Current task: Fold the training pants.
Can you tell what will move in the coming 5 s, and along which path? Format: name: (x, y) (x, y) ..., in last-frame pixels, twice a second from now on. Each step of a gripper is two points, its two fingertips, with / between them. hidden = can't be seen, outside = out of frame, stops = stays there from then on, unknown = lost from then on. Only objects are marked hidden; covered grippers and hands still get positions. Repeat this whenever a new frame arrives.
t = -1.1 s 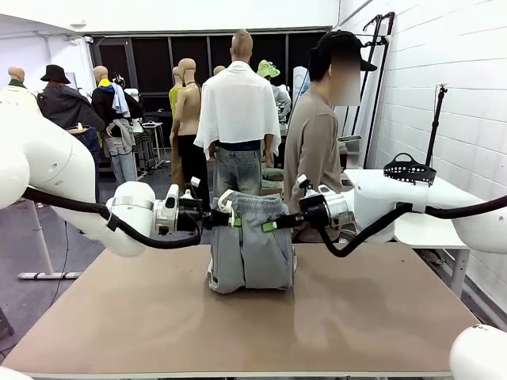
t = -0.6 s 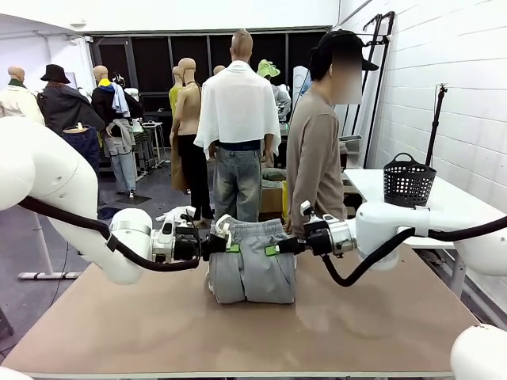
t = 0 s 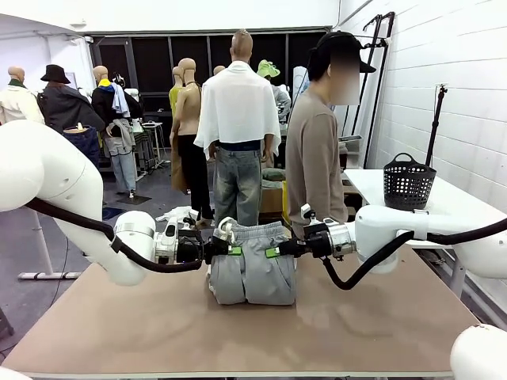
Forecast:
robot's left gripper: (240, 251)/(240, 252) (242, 245)/(241, 246) (240, 246)/(240, 247) (242, 245)/(241, 246) (245, 246)/(244, 247) (245, 250)/(244, 251) (245, 250)/(244, 252) (235, 247)/(232, 254) (227, 237)/(219, 252) (218, 231)/(208, 250) (218, 232)/(208, 251)
robot's right gripper: (268, 255)/(268, 254) (268, 246)/(268, 246) (266, 247)/(266, 246) (269, 250)/(268, 249) (271, 250)/(271, 249) (271, 252)/(271, 251) (271, 255)/(271, 254) (283, 257)/(279, 250) (294, 257)/(284, 245) (302, 255)/(291, 242) (303, 255)/(292, 242)

